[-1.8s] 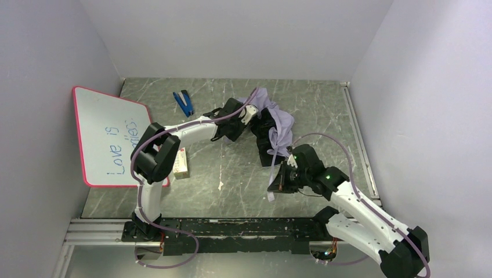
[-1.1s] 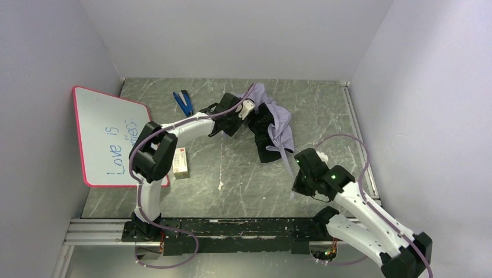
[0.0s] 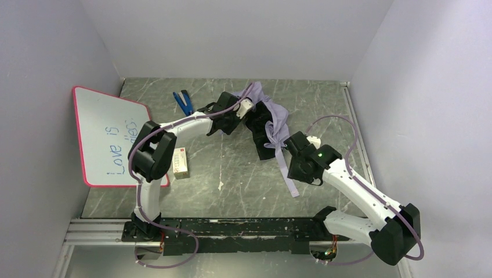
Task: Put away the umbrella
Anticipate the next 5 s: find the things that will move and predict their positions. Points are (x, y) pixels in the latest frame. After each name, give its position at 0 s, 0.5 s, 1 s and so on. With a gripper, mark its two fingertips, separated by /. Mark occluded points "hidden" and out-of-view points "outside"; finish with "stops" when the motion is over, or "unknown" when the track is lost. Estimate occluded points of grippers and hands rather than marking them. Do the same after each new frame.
robot's left gripper: (230, 125)/(234, 129) (232, 126)/(236, 131) (233, 127)/(237, 131) (233, 127)/(237, 131) (234, 127)/(238, 132) (234, 127)/(237, 132) (234, 127)/(238, 132) (234, 129)/(238, 134) (235, 130)/(239, 135) (236, 123)/(245, 134) (227, 129)/(231, 131)
robot's right gripper: (292, 177)/(300, 179) (275, 155)/(290, 160) (281, 150)/(290, 155) (285, 144)/(294, 148) (276, 150)/(283, 153) (282, 154)/(282, 154) (284, 165)/(284, 165) (284, 177)/(284, 177) (287, 175)/(289, 176) (296, 134)/(306, 139) (291, 103)/(300, 107)

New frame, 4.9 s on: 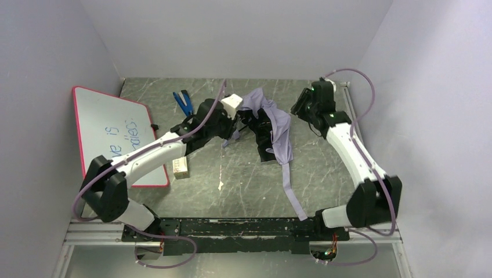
lavender and black folding umbrella: (268, 127) (268, 127) (265, 128) (253, 137) (244, 140) (241, 140) (243, 143) (246, 147) stops
robot's left gripper: (230, 123)/(236, 128) (225, 139)/(225, 139) (228, 139)/(228, 139) (228, 133)/(228, 133) (234, 132)/(234, 132) (223, 122)/(225, 124) (228, 139)/(230, 140) (230, 142)/(233, 143) (213, 132)/(218, 134) stops
robot's right gripper: (293, 109)/(302, 113) (286, 101)/(288, 101) (275, 110)/(276, 110) (275, 124)/(276, 124) (265, 137)/(266, 137) (276, 133)/(279, 134) (271, 137)/(275, 138) (272, 130)/(284, 132) (259, 101)/(272, 96) (249, 113)/(255, 101) (252, 147)/(255, 133)

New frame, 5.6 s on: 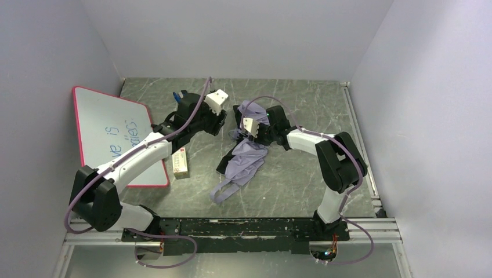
lavender and black folding umbrella: (244, 150) (242, 156) (240, 162) (238, 169) (239, 169) (240, 170) (239, 168) (237, 164) (234, 162) (234, 166) (234, 170)
robot's left gripper: (214, 115)/(225, 123) (228, 102)/(237, 115) (232, 114)/(238, 132) (238, 136)/(242, 152) (241, 152)/(244, 168) (242, 160)/(243, 165) (239, 154)/(240, 159) (235, 154)/(235, 160) (235, 159)/(234, 165) stops
robot's right gripper: (254, 141)/(255, 136) (250, 149)/(250, 145) (247, 157)/(247, 153) (247, 158)/(247, 155) (247, 159)/(247, 156) (247, 163)/(248, 155) (251, 162)/(257, 150) (266, 135)/(281, 132) (255, 133)/(269, 129) (244, 155)/(254, 142) (240, 167)/(246, 150)

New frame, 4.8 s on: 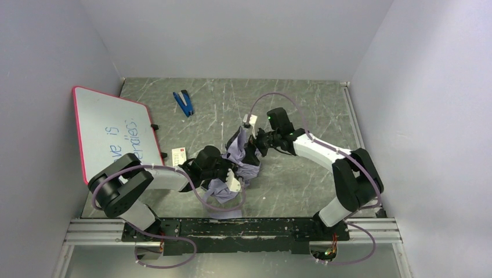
lavender and black folding umbrella: (234, 168) (233, 173) (232, 175) (232, 177) (233, 178) (233, 179) (233, 181) stops
robot's left gripper: (237, 159)/(235, 165) (235, 163)/(233, 168) (234, 154)/(231, 170) (225, 144)/(228, 167) (203, 130)/(220, 150) (209, 112)/(227, 129) (234, 120)/(240, 142) (241, 153)/(239, 171) (242, 166)/(238, 183) (243, 171)/(240, 182) (243, 172)/(241, 183)
robot's right gripper: (241, 162)/(247, 146) (238, 170)/(244, 154) (238, 171)/(242, 161) (238, 172)/(241, 163) (240, 170)/(243, 160) (241, 170)/(242, 162) (243, 176)/(244, 170) (244, 178)/(244, 172) (244, 179)/(244, 174) (245, 179)/(246, 174) (248, 183)/(250, 169)

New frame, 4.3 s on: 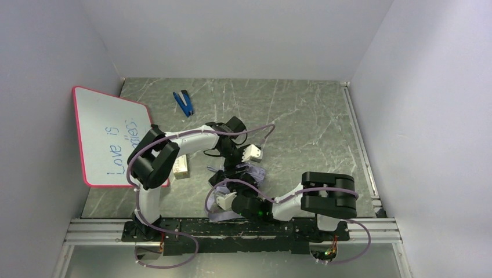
lavender and black folding umbrella: (233, 184) (234, 184) (235, 184) (239, 173) (242, 157) (242, 150) stops
robot's left gripper: (242, 169)/(240, 182) (243, 172)/(241, 183) (243, 171)/(241, 182) (244, 158)/(245, 169) (241, 136)/(244, 147) (237, 132)/(241, 143) (237, 132)/(241, 143) (237, 132)/(240, 143) (236, 133)/(240, 144) stops
robot's right gripper: (245, 179)/(245, 174) (247, 181)/(247, 174) (250, 184)/(255, 168) (256, 174)/(272, 162) (262, 165)/(278, 164) (244, 170)/(255, 174) (235, 167)/(244, 171) (234, 172)/(234, 172) (249, 180)/(249, 180) (254, 189)/(254, 189) (250, 191)/(250, 191)

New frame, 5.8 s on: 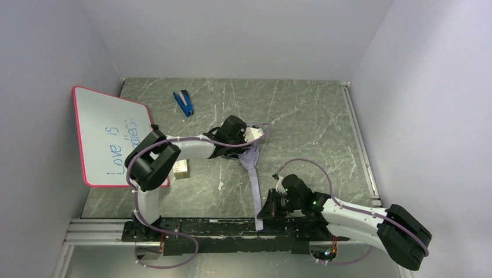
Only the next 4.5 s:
robot's left gripper: (237, 133)/(240, 143) (238, 133)/(241, 143) (239, 135)/(242, 145) (242, 142)/(243, 152) (243, 146)/(244, 155) (243, 149)/(244, 156) (243, 149)/(244, 156) (244, 149)/(244, 156) (243, 150)/(243, 157) (244, 147)/(246, 163)
robot's right gripper: (257, 217)/(258, 217) (259, 211)/(264, 212) (266, 177)/(277, 180) (275, 137)/(285, 141) (262, 117)/(273, 110) (252, 142)/(253, 130) (250, 155)/(249, 138) (250, 160)/(249, 143) (250, 158)/(250, 151) (250, 158)/(250, 150)

